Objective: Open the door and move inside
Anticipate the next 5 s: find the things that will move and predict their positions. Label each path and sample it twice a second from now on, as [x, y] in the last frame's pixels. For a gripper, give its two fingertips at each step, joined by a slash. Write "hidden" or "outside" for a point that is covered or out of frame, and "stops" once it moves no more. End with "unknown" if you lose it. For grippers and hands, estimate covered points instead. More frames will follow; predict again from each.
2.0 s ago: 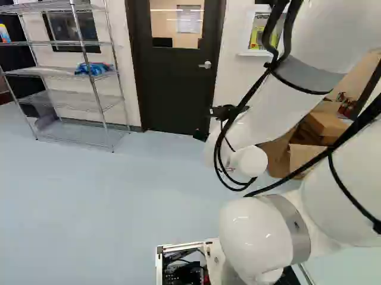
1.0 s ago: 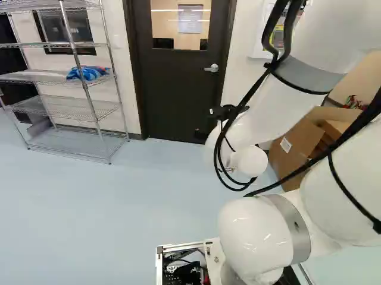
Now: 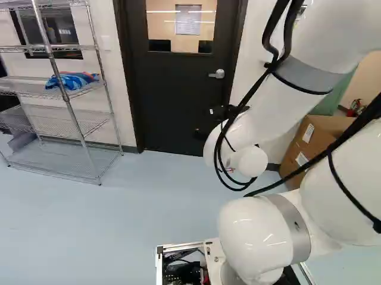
dark door with window and lever handle: [179, 74] [181, 77] [176, 80] [163, 83] [160, 85] [160, 87] stops
robot's right gripper: [197, 129]/[223, 128] [197, 129]/[223, 128] [197, 129]/[223, 128] [197, 129]/[223, 128] [197, 129]/[223, 128] [197, 129]/[223, 128] [197, 129]/[223, 128] [197, 129]/[223, 128] [197, 123]/[222, 122] [196, 114]/[222, 113] [196, 106]/[221, 105]

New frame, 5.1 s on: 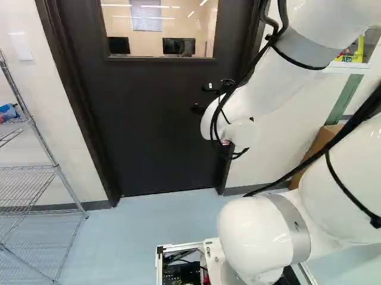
robot's right gripper: [196, 104]/[221, 103] [196, 95]/[221, 95] [195, 87]/[221, 87] [196, 79]/[221, 80] [196, 76]/[219, 76] [197, 77]/[221, 77] [198, 83]/[221, 83] [197, 89]/[220, 90] [197, 96]/[219, 96] [196, 102]/[218, 102] [197, 106]/[218, 107]

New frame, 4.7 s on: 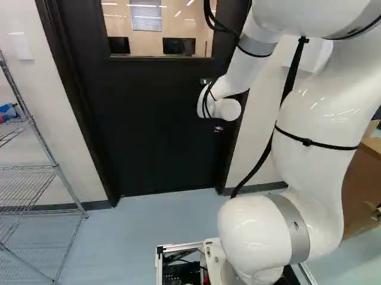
dark door with window and lever handle: [159, 89] [159, 89] [158, 89] [157, 88] [155, 88] [154, 87] [152, 86] [149, 85] [147, 84] stops
robot's right gripper: [196, 104]/[218, 104] [199, 105]/[220, 107] [201, 101]/[222, 106] [204, 99]/[223, 107] [201, 97]/[218, 105] [197, 95]/[213, 102] [187, 94]/[204, 100] [173, 97]/[190, 98] [170, 95]/[187, 96] [171, 96]/[188, 98] [173, 98]/[191, 100]

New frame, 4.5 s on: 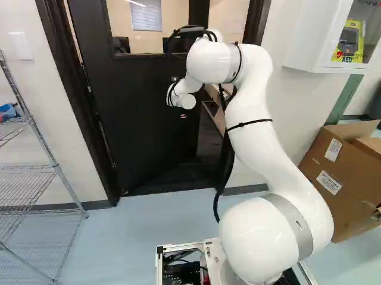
robot's right gripper: [171, 96]/[188, 98] [173, 98]/[191, 100] [175, 101]/[194, 102] [178, 101]/[198, 102] [180, 101]/[201, 102] [182, 102]/[204, 102] [185, 104]/[207, 103] [191, 107]/[215, 105] [199, 109]/[223, 108] stops

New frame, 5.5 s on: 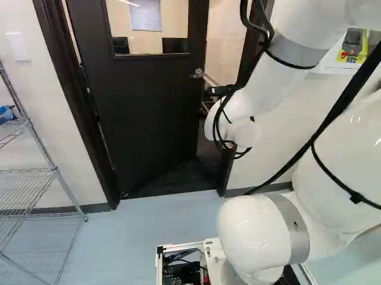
dark door with window and lever handle: [144, 84] [146, 85] [150, 88] [153, 90] [157, 92] [161, 95] [164, 97] stops

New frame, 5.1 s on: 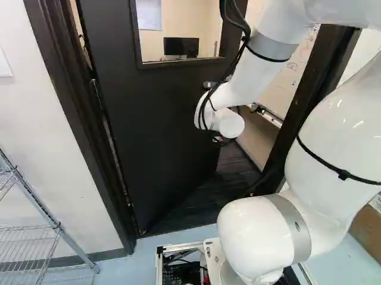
dark door with window and lever handle: [166, 98] [166, 98] [166, 98] [161, 97] [156, 96] [151, 95] [145, 94] [138, 94] [132, 94] [125, 93] [118, 93]
robot's right gripper: [199, 105]/[222, 108] [194, 104]/[218, 107] [188, 103]/[211, 105] [182, 101]/[204, 103] [175, 100]/[197, 102] [169, 99]/[191, 100] [163, 97]/[184, 99] [154, 97]/[175, 97] [145, 98]/[166, 96] [136, 99]/[157, 96] [127, 101]/[148, 96]

